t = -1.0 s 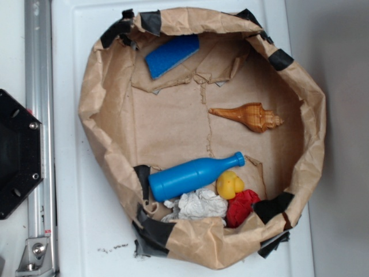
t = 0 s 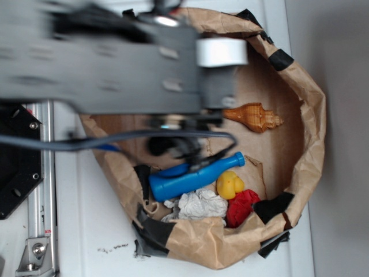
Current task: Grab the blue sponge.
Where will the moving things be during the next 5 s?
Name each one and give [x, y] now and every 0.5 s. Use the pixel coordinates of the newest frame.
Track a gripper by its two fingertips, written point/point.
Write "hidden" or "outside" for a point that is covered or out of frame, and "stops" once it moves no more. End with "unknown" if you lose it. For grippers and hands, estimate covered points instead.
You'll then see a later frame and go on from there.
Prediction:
blue sponge: hidden [172, 56] hidden hidden hidden [211, 44] hidden hidden hidden hidden hidden
black robot gripper: [164, 98]/[199, 98] [157, 91]/[194, 99] [149, 69]/[187, 62] [182, 56]/[220, 49] [172, 53]/[211, 49] [163, 50]/[202, 49] [172, 47]/[209, 47] [186, 45]/[220, 43] [199, 43]/[231, 40] [200, 46]/[230, 45] [199, 49]/[226, 51]

